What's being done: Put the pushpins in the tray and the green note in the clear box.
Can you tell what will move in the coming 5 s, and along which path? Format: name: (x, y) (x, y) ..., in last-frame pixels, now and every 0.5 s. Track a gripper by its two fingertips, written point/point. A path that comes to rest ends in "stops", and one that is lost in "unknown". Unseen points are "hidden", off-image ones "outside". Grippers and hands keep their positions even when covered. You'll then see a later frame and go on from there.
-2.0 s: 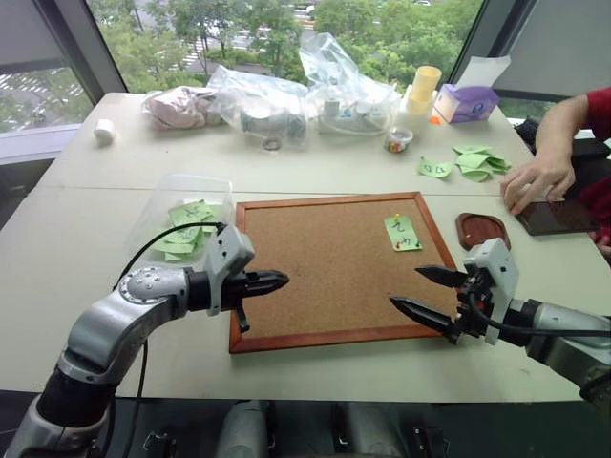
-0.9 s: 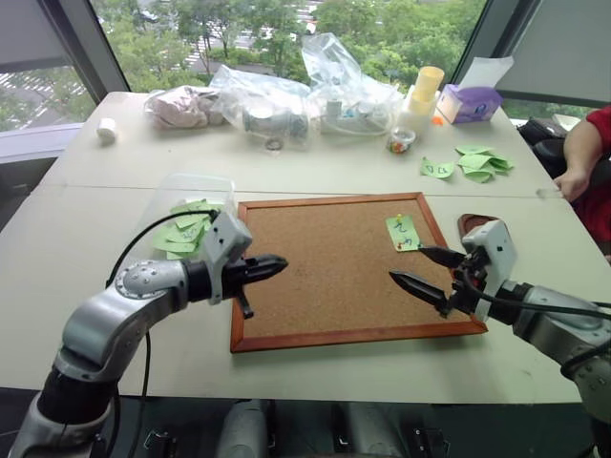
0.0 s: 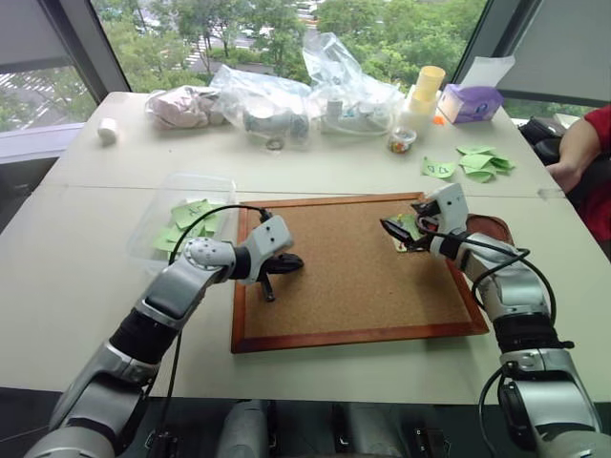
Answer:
yellow pushpin: (398, 218) hidden hidden hidden hidden hidden hidden (490, 236) (490, 236) hidden hidden
right gripper: (380, 219)/(411, 204) (390, 214)/(394, 211) (409, 188)/(412, 185) (432, 198)/(436, 195) (457, 213)/(461, 210) (472, 215)/(480, 214) (396, 240)/(430, 230) (401, 237)/(417, 234) (410, 237)/(414, 235) (427, 225)/(432, 223) (472, 201)/(478, 198)

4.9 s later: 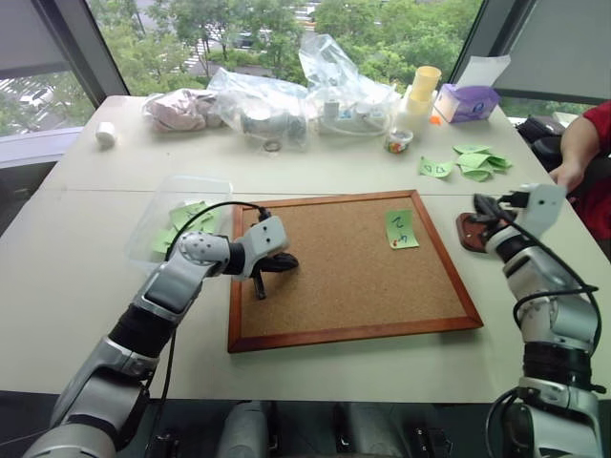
green note: (400, 230) (400, 230) (400, 230) (400, 230) (399, 230) (399, 230) (415, 202) (411, 194) (384, 193) (375, 195) (369, 205)
left gripper: (299, 264)/(296, 260) (298, 264)/(295, 260) (297, 264)/(294, 260) (297, 264)/(294, 260) (298, 264)/(296, 260) (298, 265)/(295, 260) (297, 264)/(294, 260) (316, 260)/(300, 234) (385, 195)/(364, 187) (397, 196)/(385, 193) (385, 204)/(382, 201)
right gripper: (474, 198)/(478, 195) (467, 214)/(475, 210) (454, 211)/(482, 206) (410, 223)/(443, 213) (388, 237)/(408, 230) (388, 242)/(391, 239) (401, 215)/(405, 213) (395, 210)/(399, 207) (371, 214)/(375, 210) (364, 215)/(368, 211) (374, 206)/(378, 201)

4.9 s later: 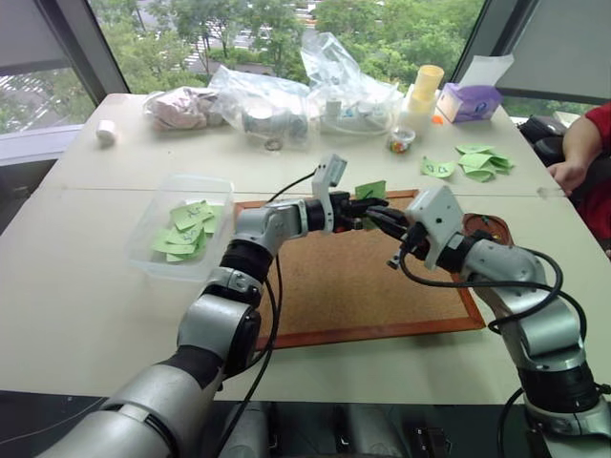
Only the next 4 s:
green note: (371, 204) (358, 210) (360, 218) (358, 224) (356, 225) (354, 224) (322, 201) (246, 189) (198, 225)
left gripper: (389, 203)/(385, 200) (372, 208)/(369, 204) (379, 218)/(376, 214) (378, 223)/(375, 220) (374, 224)/(371, 221) (372, 223)/(369, 220) (338, 199)/(335, 196) (255, 182)/(253, 172) (207, 201)/(206, 194)
right gripper: (365, 213)/(368, 207) (411, 179)/(416, 176) (458, 209)/(463, 204) (468, 220)/(476, 214) (471, 210)/(481, 206) (474, 211)/(483, 208) (452, 200)/(472, 193) (389, 204)/(420, 181) (343, 249)/(361, 211)

